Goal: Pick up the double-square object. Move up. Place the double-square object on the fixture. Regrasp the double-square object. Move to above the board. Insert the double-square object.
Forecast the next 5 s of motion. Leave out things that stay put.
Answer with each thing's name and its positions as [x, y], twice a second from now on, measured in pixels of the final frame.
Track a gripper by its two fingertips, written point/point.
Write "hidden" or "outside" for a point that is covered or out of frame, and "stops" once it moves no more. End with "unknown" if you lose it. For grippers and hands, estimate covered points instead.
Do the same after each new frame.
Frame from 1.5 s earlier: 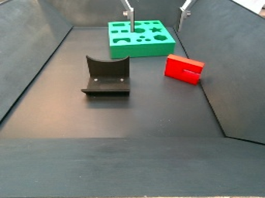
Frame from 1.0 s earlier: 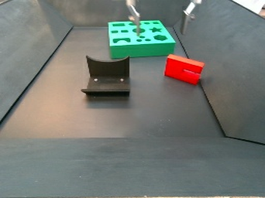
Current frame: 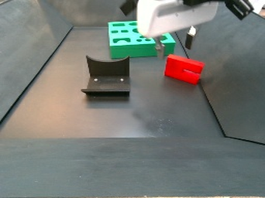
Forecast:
red double-square object: [184, 69] [184, 69] [184, 69] [184, 69] [185, 63] [187, 56] [188, 49] [192, 33] [197, 15] [184, 13] [166, 15]
gripper: [162, 58]/[186, 49] [171, 69]/[189, 58] [170, 74]/[181, 67] [172, 72]/[180, 68] [172, 71]/[180, 66] [174, 63]/[182, 58] [175, 54]/[183, 50] [178, 39]/[187, 36] [182, 23]/[191, 20] [173, 17]/[184, 15] [154, 17]/[167, 18]

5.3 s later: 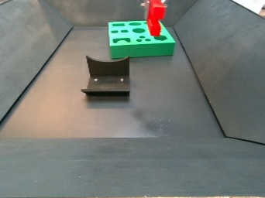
red double-square object: [155, 15] [138, 17] [122, 20] [108, 24] [106, 30] [106, 47] [106, 65] stops
gripper: [145, 18]/[158, 19] [130, 19]/[144, 20] [113, 19]/[129, 20] [99, 18]/[115, 19] [99, 27]/[115, 27] [100, 55]/[114, 54] [100, 61]/[113, 61] [91, 60]/[121, 60] [87, 41]/[119, 41] [83, 17]/[118, 18] [87, 5]/[121, 4]

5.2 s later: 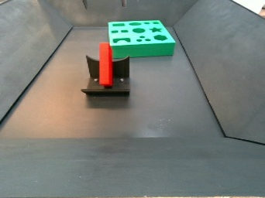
red double-square object: [106, 64] [106, 64] [106, 64] [106, 64] [106, 64] [106, 64] [106, 64] [107, 65] [108, 65] [108, 65] [107, 45]
gripper: [87, 6]/[121, 4] [87, 8]/[121, 5] [87, 9]/[122, 5] [87, 7]/[124, 5] [87, 6]/[124, 4] [88, 10]/[125, 7] [93, 39]/[126, 36] [94, 58]/[125, 56] [94, 67]/[124, 65] [104, 71]/[117, 70] [102, 53]/[117, 52]

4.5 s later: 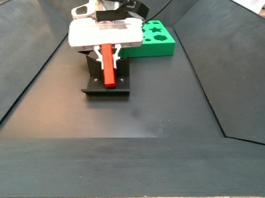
red double-square object: [108, 65] [107, 45] [105, 25] [104, 8] hidden hidden hidden hidden hidden hidden hidden
gripper: [104, 71]/[117, 70] [102, 53]/[117, 52] [99, 29]/[115, 27] [94, 0]/outside outside outside outside outside outside outside outside

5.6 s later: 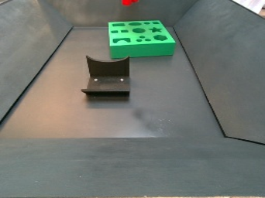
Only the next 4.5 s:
red double-square object: [130, 0] [126, 0] [120, 2] [115, 4] [115, 6] [114, 8] [114, 11] [118, 17] stops
gripper: outside outside [123, 0]/[125, 3] [119, 2]/[121, 5] [120, 3]/[122, 7] [119, 5]/[121, 9] [119, 10]/[120, 14] [121, 16]/[123, 20] [126, 18]/[127, 22] [124, 17]/[126, 21]

